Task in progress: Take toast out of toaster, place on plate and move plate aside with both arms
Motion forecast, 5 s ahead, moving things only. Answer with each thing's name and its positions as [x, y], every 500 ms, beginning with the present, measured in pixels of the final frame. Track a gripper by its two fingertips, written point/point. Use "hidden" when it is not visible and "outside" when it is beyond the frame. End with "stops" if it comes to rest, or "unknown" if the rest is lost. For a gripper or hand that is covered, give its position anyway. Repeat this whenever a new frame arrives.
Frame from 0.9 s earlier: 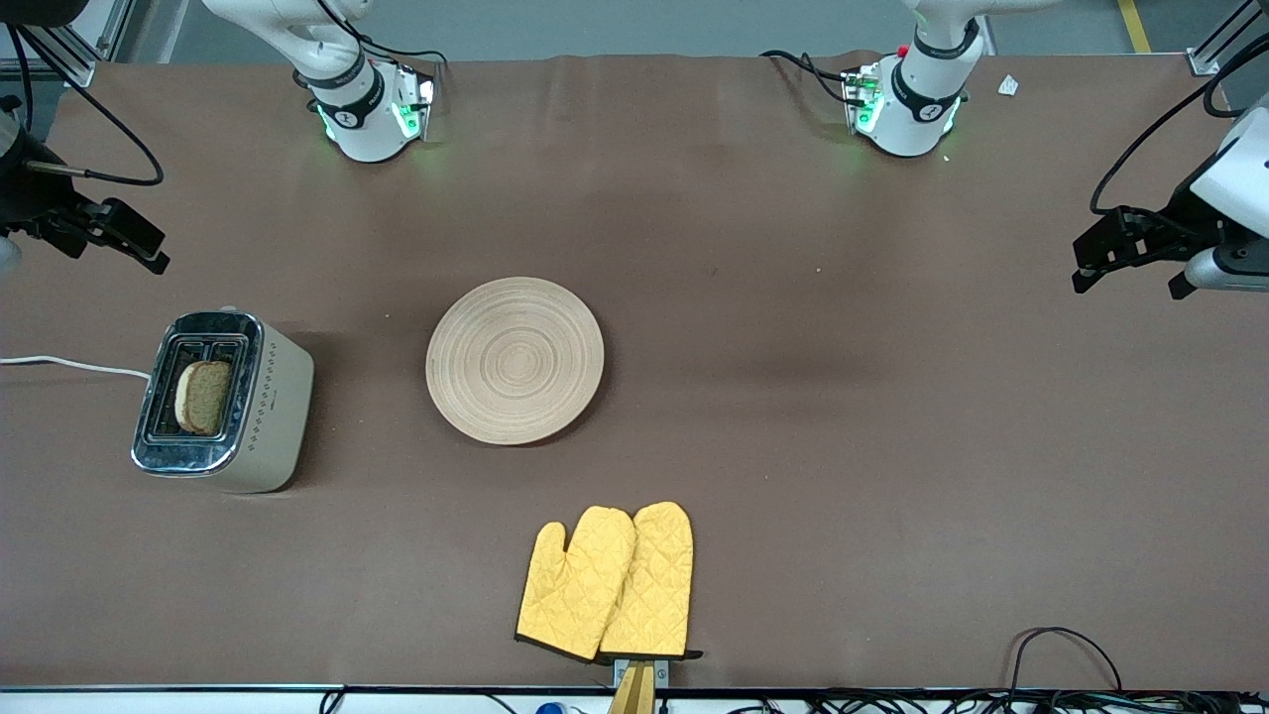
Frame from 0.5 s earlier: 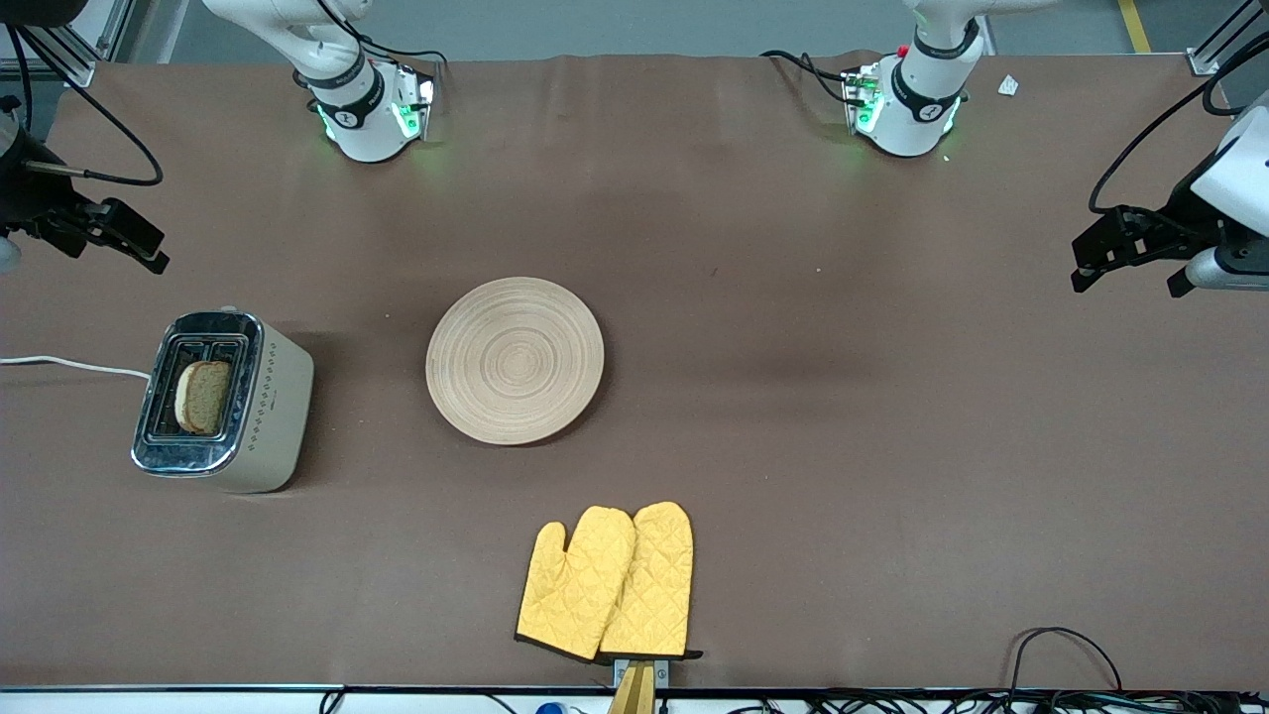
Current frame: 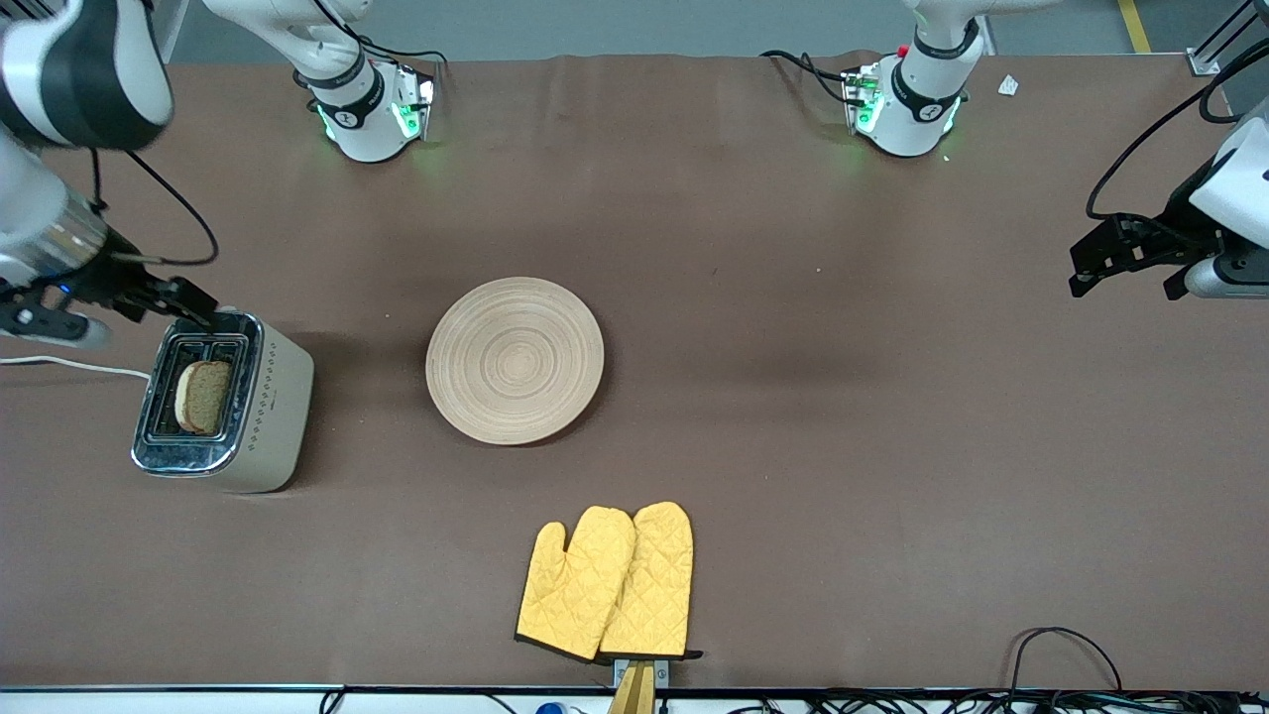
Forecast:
slice of toast: [204, 397] [204, 397] [204, 397] [207, 396] [341, 378] [475, 361] [523, 354] [509, 367] stops
robot's left gripper: [1077, 290]/[1164, 293] [1077, 290]/[1163, 293] [1077, 290]/[1164, 293] [1077, 290]/[1164, 293] [1077, 290]/[1164, 293] [1077, 290]/[1163, 292] [1073, 289]/[1159, 292] [1070, 290]/[1155, 293] [1025, 285]/[1102, 292] [775, 355]/[824, 358] [611, 384]/[650, 388]
robot's right gripper: [145, 317]/[212, 329] [171, 359]/[232, 367] [182, 376]/[220, 381] [181, 387]/[188, 388] [318, 380]/[323, 380] [449, 362]/[454, 362] [500, 342]/[504, 342] [464, 368]/[475, 367] [371, 367]/[412, 360] [195, 370]/[257, 360] [18, 322]/[104, 319]

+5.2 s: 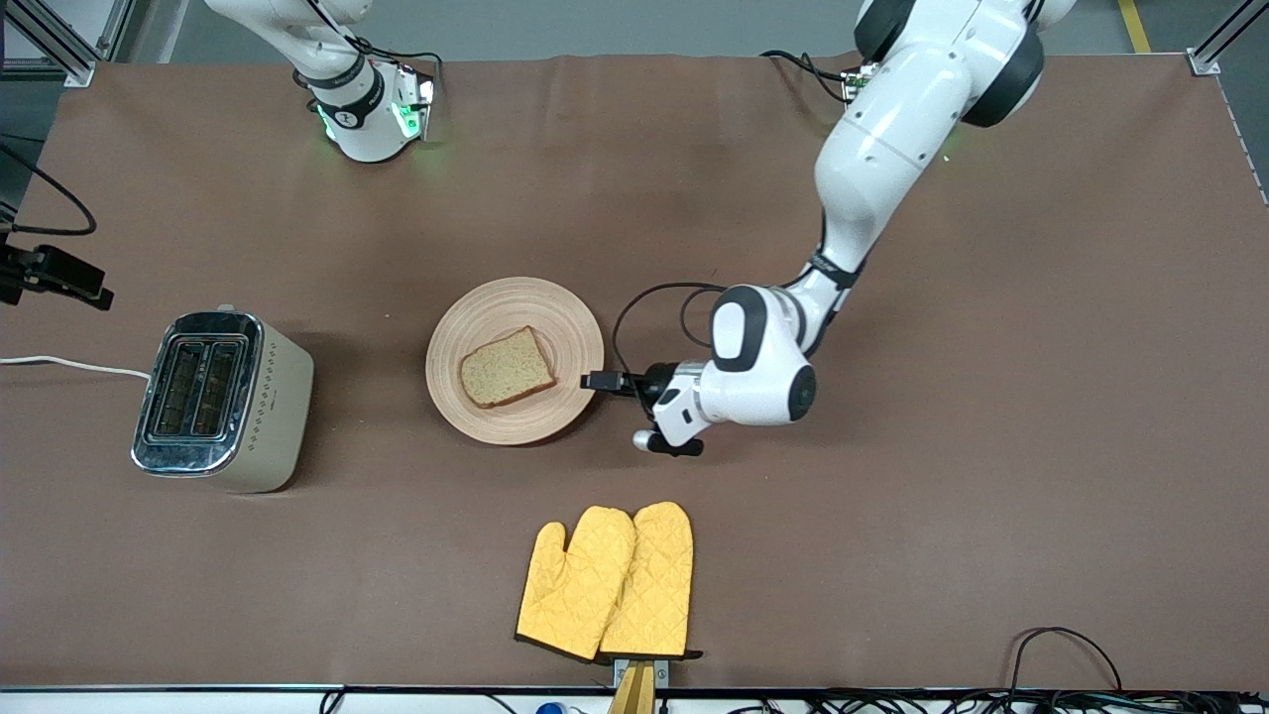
slice of toast: [508, 369] [502, 367] [495, 376] [610, 395] [761, 410] [880, 405] [896, 399] stops
round wooden plate: [515, 359] [510, 359] [505, 367] [622, 386] [777, 402] [895, 397] [908, 391] stops
robot's left gripper: [581, 382]/[618, 389] [560, 377]/[585, 384] [569, 382]/[572, 384] [658, 418]/[661, 419] [863, 436]/[864, 437] [983, 425]/[984, 427] [983, 417]/[983, 419] [1022, 420]/[1035, 442] [1023, 425]/[1078, 458] [1016, 344]/[1102, 359] [1079, 289]/[1172, 298]
robot's right gripper: [21, 298]/[105, 303] [24, 284]/[110, 290] [24, 284]/[106, 290] [21, 285]/[103, 292] [25, 283]/[107, 289] [27, 283]/[109, 289] [29, 281]/[111, 287] [34, 279]/[115, 285] [38, 274]/[118, 280] stops

